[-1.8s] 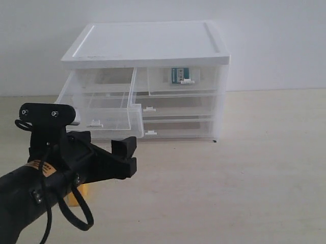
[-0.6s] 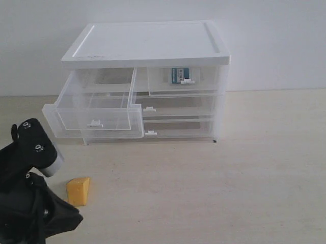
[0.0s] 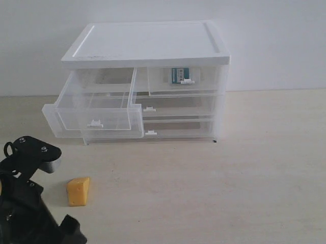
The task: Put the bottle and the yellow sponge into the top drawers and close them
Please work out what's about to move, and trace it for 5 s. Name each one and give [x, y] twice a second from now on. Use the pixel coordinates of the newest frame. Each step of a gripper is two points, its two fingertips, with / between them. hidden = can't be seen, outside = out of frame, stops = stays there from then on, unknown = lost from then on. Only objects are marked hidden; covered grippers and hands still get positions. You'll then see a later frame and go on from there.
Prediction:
yellow wedge sponge: [78, 192] [78, 192] [78, 192] [78, 192] [78, 192] [78, 192] [66, 198] [67, 186] [86, 144] [86, 72] [95, 64]
robot's left gripper: [37, 218]/outside [71, 188]/[111, 204] [53, 186]/[94, 200] [62, 183]/[101, 190] [67, 189]/[102, 197] [65, 180]/[96, 186] [71, 184]/[87, 187] [47, 185]/[65, 189] [74, 142]/[92, 153] [78, 44]/[94, 64] [92, 49]/[100, 67]

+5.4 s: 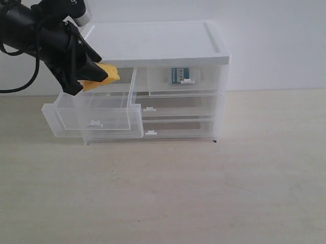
yellow wedge sponge: [99, 76] [99, 80] [98, 84] [97, 90] [99, 97] [100, 100] [100, 100] [100, 100] [102, 92] [105, 83] [109, 76]
small clear plastic drawer: [98, 103] [98, 103] [98, 103] [98, 103] [98, 104] [97, 104] [97, 104] [97, 104] [102, 94] [107, 85] [110, 78]
robot's left gripper: [100, 62]/[106, 76] [105, 75]/[111, 85] [99, 71]/[108, 79] [96, 78]/[107, 83] [94, 77]/[111, 85] [86, 65]/[89, 67] [67, 109]/[69, 110] [87, 129]/[88, 130] [90, 110]/[92, 111] [90, 93]/[91, 94] [86, 83]/[87, 84]

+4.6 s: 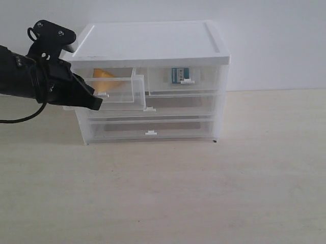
yellow wedge sponge: [106, 81] [110, 75] stops
small clear plastic drawer: [107, 83] [111, 77] stops
robot's left gripper: [89, 92]/[91, 93] [85, 82]/[87, 83] [84, 79]/[85, 79] [85, 96]/[87, 97] [10, 138]/[12, 140] outside outside outside outside outside outside

